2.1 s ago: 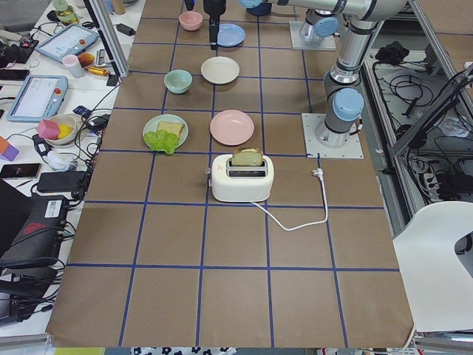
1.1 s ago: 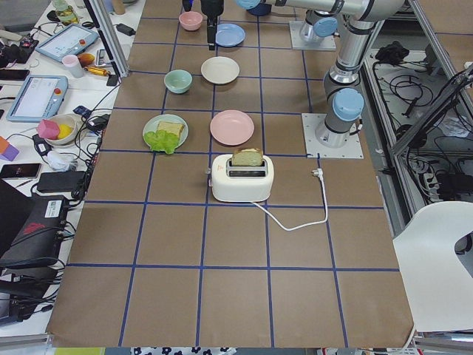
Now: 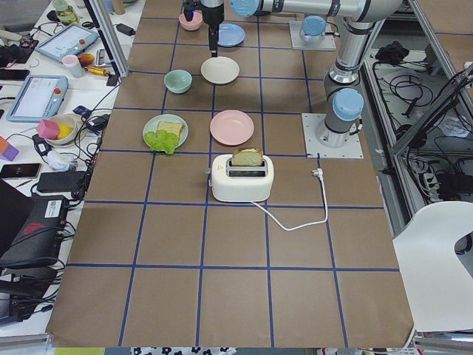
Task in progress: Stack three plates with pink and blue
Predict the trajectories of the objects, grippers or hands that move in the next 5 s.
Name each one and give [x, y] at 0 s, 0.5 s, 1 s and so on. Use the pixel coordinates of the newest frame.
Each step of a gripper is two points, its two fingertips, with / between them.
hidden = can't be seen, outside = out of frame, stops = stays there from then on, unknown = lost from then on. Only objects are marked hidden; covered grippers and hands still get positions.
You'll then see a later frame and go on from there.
pink plate: [232, 127] [232, 127] [232, 127] [232, 127] [232, 127] [229, 122] [222, 107] [219, 81] [219, 69] [221, 65] [221, 65]
blue plate: [228, 35] [228, 35] [228, 35] [228, 35] [228, 35] [228, 35] [228, 34] [227, 34] [225, 33] [223, 31] [220, 27]
robot's left gripper: [215, 57]/[216, 43] [220, 81]/[221, 67] [228, 108]/[230, 94] [232, 115]/[233, 104] [233, 114]/[233, 109] [232, 112]/[232, 111] [224, 91]/[225, 90] [221, 62]/[221, 61] [219, 48]/[219, 48] [221, 47]/[221, 47] [220, 52]/[220, 50]
robot's right gripper: outside [224, 3]/outside [226, 14]/[224, 7] [227, 20]/[226, 14] [227, 24]/[227, 19] [228, 27]/[228, 23] [228, 28]/[228, 25] [228, 27]/[228, 26] [226, 24]/[226, 24] [224, 21]/[224, 20] [221, 16]/[221, 15]

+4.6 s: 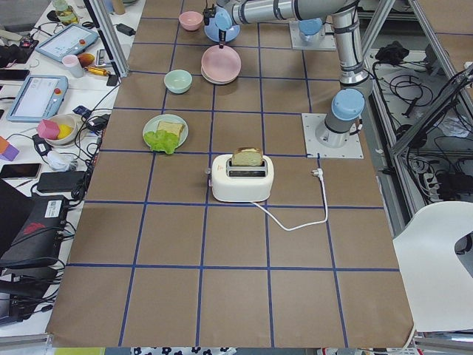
blue plate: [222, 30] [220, 26] [218, 21] [215, 23] [214, 28] [214, 37] [216, 44] [217, 51] [219, 58] [220, 61] [221, 63]
robot's left gripper: [221, 49]/[221, 48] [220, 52]/[219, 49] [212, 47]/[211, 35] [205, 52]/[204, 38] [214, 51]/[214, 36] [221, 46]/[222, 31] stops
robot's right gripper: [223, 20]/[223, 19] [220, 14]/[220, 13] [219, 10]/[219, 10] [218, 10]/[218, 10] [217, 16]/[218, 16] [219, 26]/[219, 26] [221, 33]/[221, 32] [223, 40]/[223, 39] [225, 47]/[226, 47] [226, 50]/[226, 50] [227, 52]/[227, 51]

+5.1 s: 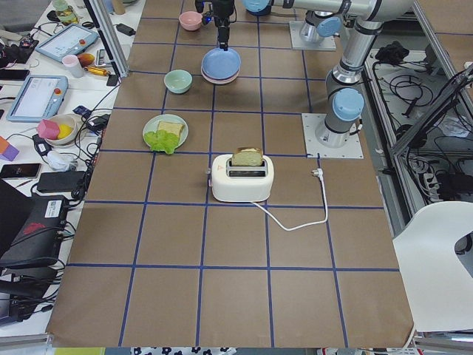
robot's right gripper: [227, 52]/[227, 52] [227, 53]/[227, 52] [227, 53]/[228, 53] [228, 54]/[228, 54] [223, 52]/[226, 47] [214, 38]/[218, 30] [211, 13]/[214, 4] outside outside outside outside

